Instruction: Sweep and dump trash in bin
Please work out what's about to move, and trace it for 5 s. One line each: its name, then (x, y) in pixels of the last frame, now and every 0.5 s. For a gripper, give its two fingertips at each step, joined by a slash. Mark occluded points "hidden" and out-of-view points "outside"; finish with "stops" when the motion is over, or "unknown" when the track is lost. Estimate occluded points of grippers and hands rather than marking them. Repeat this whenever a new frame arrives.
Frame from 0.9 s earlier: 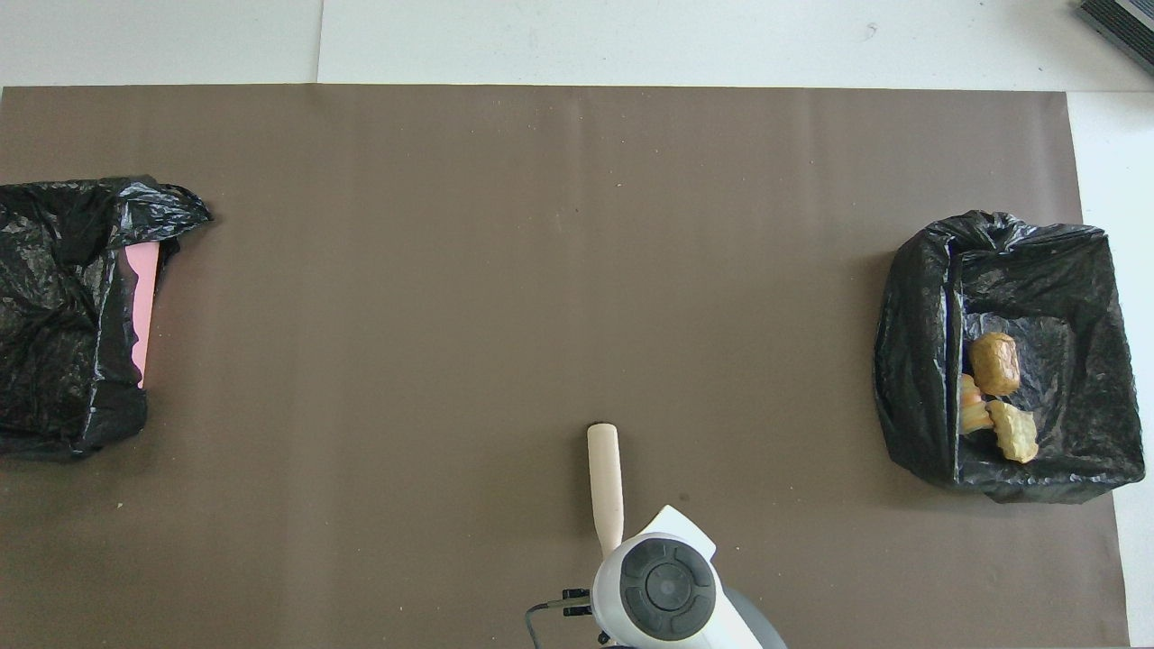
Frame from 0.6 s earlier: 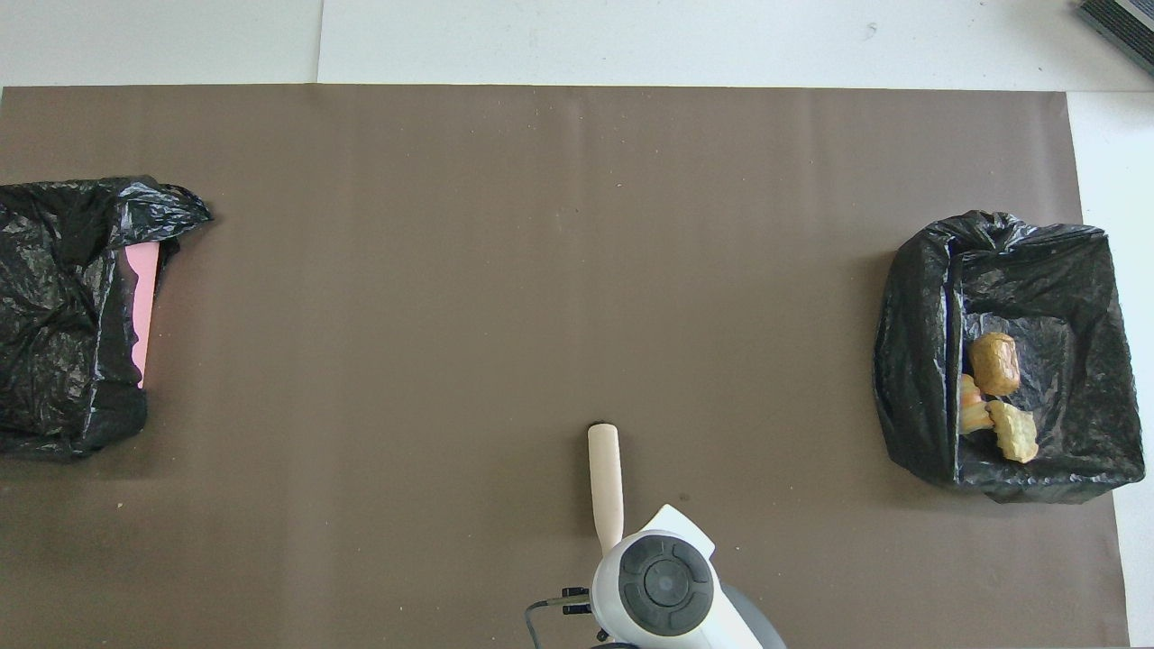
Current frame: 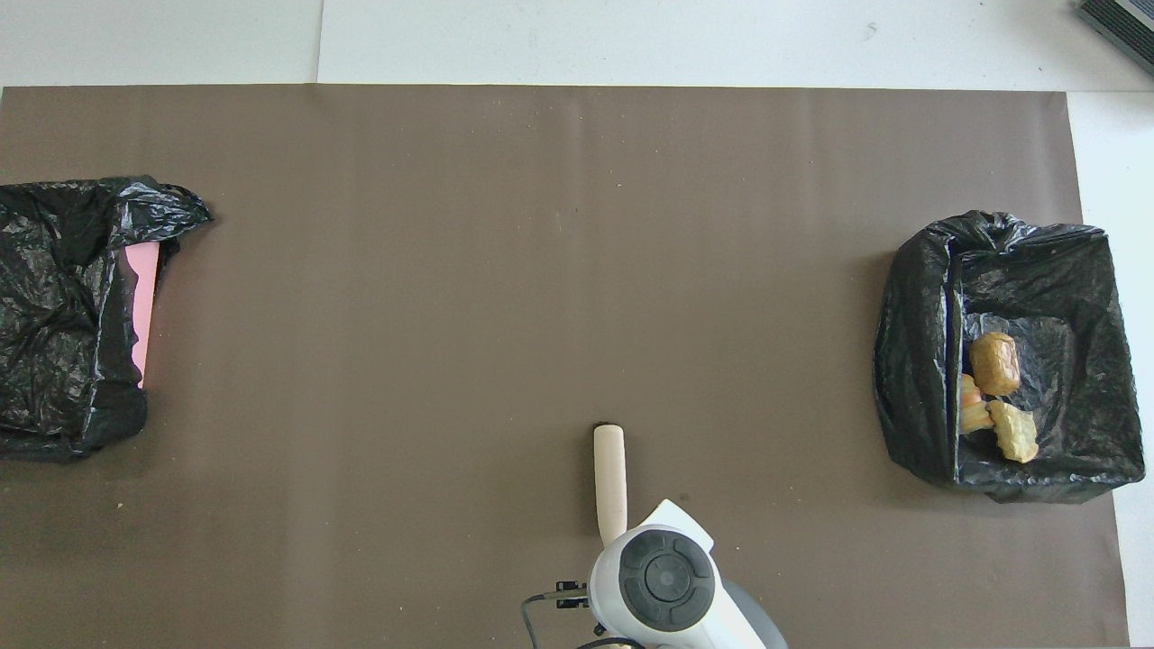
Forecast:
beige dustpan: hidden hidden hidden hidden hidden (71, 283) (247, 249) (433, 234) (542, 232) (598, 255) (606, 258)
robot's left gripper: outside outside outside outside outside outside (197, 358)/(169, 350) (444, 327)/(419, 325) (551, 323)/(527, 322) (606, 337)/(584, 336) (615, 337)/(592, 338)
robot's right gripper: (631, 593)/(592, 595) (671, 484)/(598, 479) (766, 393)/(688, 384) (976, 347)/(883, 338) outside/(1100, 340) outside/(1090, 333) outside/(1087, 337) outside/(1079, 325) outside/(1077, 336) stops

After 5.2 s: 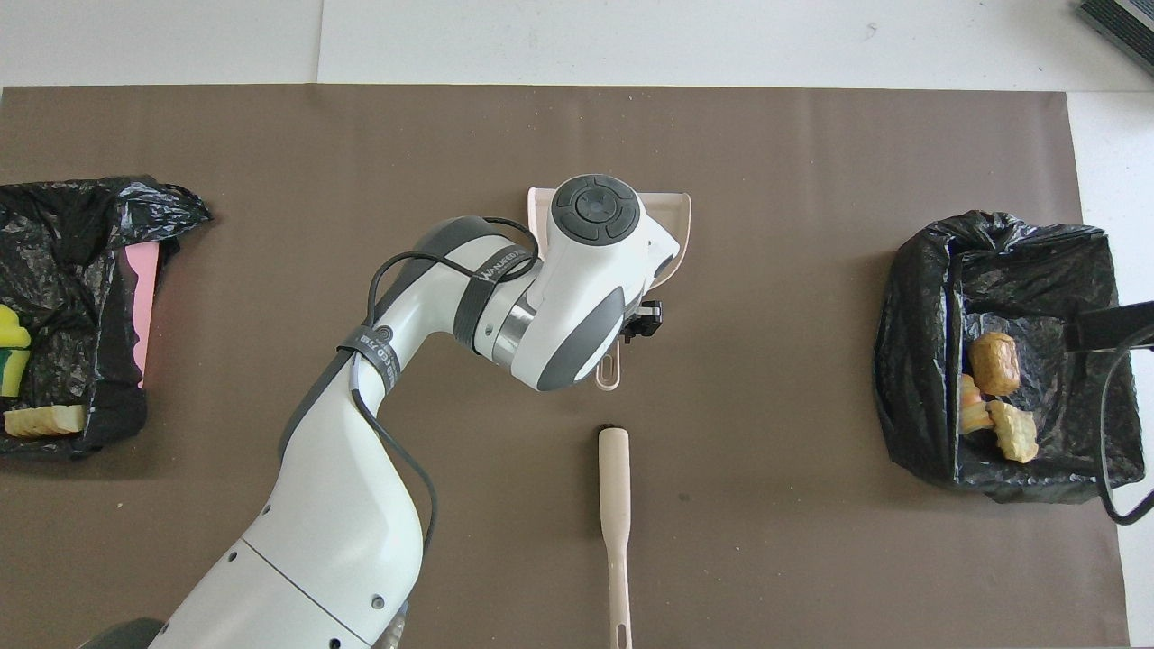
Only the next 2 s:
robot's left gripper: (622, 334)/(579, 334) (567, 283)/(496, 286) (371, 294)/(286, 293) (166, 294)/(56, 291) (46, 309)/outside

